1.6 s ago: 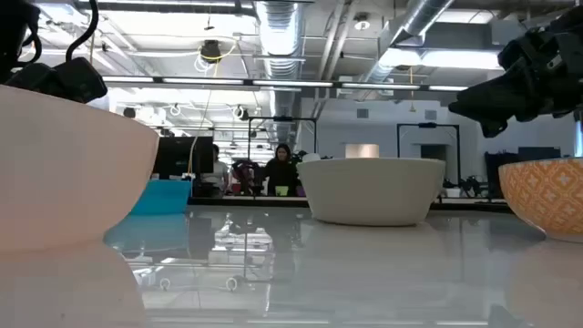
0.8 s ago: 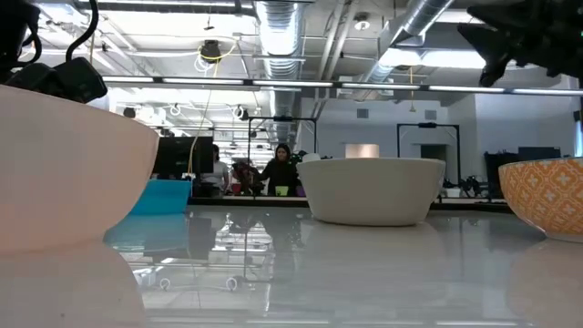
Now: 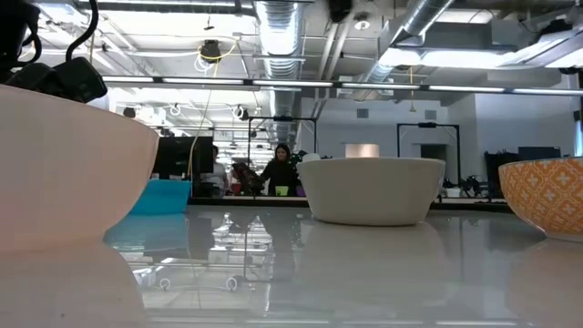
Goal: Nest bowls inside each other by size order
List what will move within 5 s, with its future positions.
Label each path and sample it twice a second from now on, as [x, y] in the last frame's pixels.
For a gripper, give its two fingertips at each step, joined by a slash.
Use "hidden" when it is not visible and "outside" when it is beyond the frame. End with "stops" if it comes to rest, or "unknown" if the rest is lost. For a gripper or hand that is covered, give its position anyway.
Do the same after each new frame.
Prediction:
pink bowl: [60, 169] [60, 169] [63, 168] [93, 126] [247, 20] [390, 50] [392, 113] [394, 165] [394, 172] [394, 179] [394, 179]
right gripper: outside outside [41, 110]/[61, 100] [44, 140]/[66, 135] outside outside outside [376, 149]/[382, 147] [373, 150]/[381, 147] [371, 150]/[380, 148] [370, 131]/[366, 114]

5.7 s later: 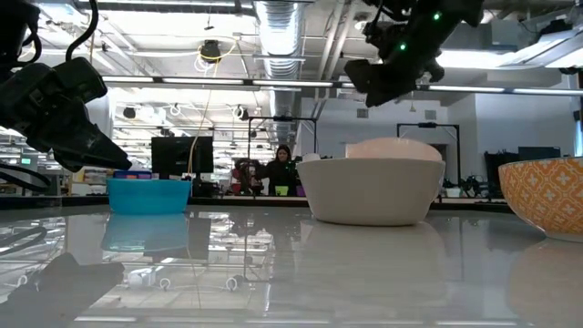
off-white bowl: [371, 190] [371, 190] [371, 190] [371, 190] [371, 190] [371, 190] [371, 190] [371, 190] [371, 190] [359, 172] [364, 73]
right gripper: [368, 105]/[347, 67] [370, 126]/[350, 116] [373, 146]/[354, 142] [367, 131]/[353, 118] [353, 136]/[340, 121] [324, 108]/[329, 98] outside [360, 111]/[380, 94] [363, 158]/[370, 137] [353, 163]/[356, 149] [359, 60]/[365, 55]

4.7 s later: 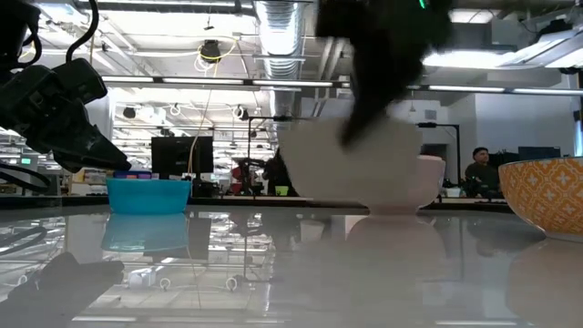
off-white bowl: [351, 159] [378, 53] [412, 99] [393, 135] [393, 141] [393, 148] [394, 158] [394, 159] [394, 160] [394, 162] [394, 167]
right gripper: [345, 146]/[352, 138] [371, 43]/[377, 39] [396, 97]/[401, 93] [377, 134]/[382, 131] [375, 139]/[381, 136] [374, 143]/[380, 140] [373, 140]/[382, 134] [377, 121]/[377, 111] [391, 133]/[363, 98] [386, 141]/[360, 101] [387, 147]/[363, 105]

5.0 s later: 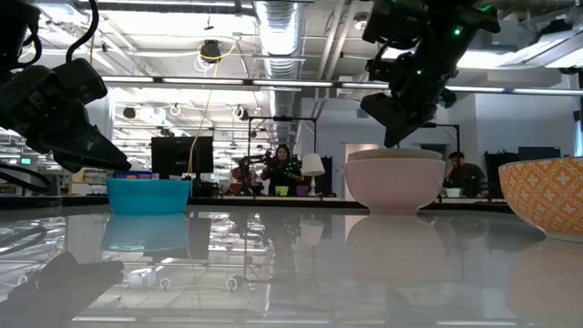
orange patterned bowl: [553, 198] [553, 198] [553, 198] [553, 198] [553, 198] [547, 190] [462, 105] [396, 107] [390, 139] hidden hidden
right gripper: [387, 147]/[363, 105] [365, 116]/[370, 109] [516, 49]/[524, 41] [547, 129]/[543, 124] [553, 193]/[549, 181] [564, 197]/[558, 185] [460, 109]/[460, 103] [386, 111]/[389, 107] [380, 143]/[383, 140] [384, 163]/[387, 160] [385, 167]/[389, 162]

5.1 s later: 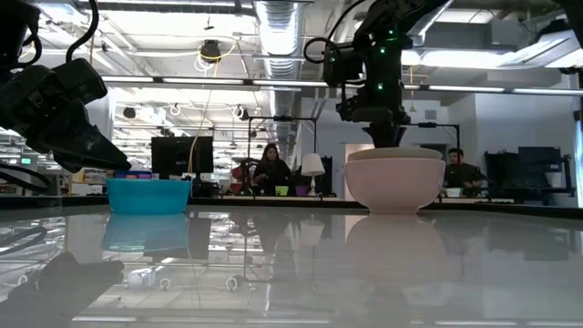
blue plastic bowl: [148, 196] [148, 196] [148, 196] [148, 196] [148, 196] [148, 196] [148, 196] [161, 187] [182, 172] [203, 158] [324, 129]
right gripper: [385, 167]/[390, 162] [374, 143]/[380, 141] [311, 98]/[320, 94] [181, 132]/[189, 123] [156, 171]/[156, 164] [161, 182]/[160, 173] [166, 187]/[163, 177] [174, 183]/[170, 173] [187, 174]/[186, 166] [200, 166]/[201, 159] [316, 130]/[319, 125]

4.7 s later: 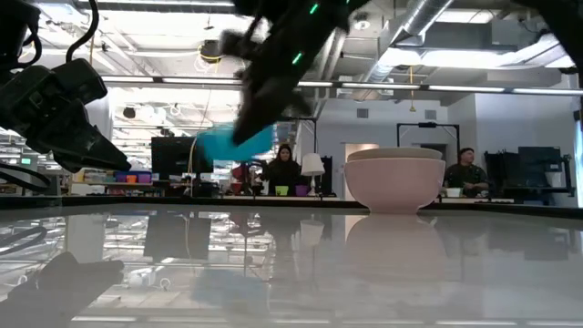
blue plastic bowl: [235, 141] [383, 120] [384, 139] [387, 151] [388, 154] [390, 150] [391, 147] [394, 147] [398, 148] [399, 149] hidden
right gripper: [234, 144]/[236, 138] [371, 120]/[374, 117] [370, 140]/[374, 136] [374, 151]/[378, 148] [379, 154]/[383, 151] [387, 150]/[390, 147] [392, 148]/[396, 145] [396, 149]/[400, 147] [401, 150]/[404, 148] [401, 149]/[405, 146] [401, 138]/[406, 136]

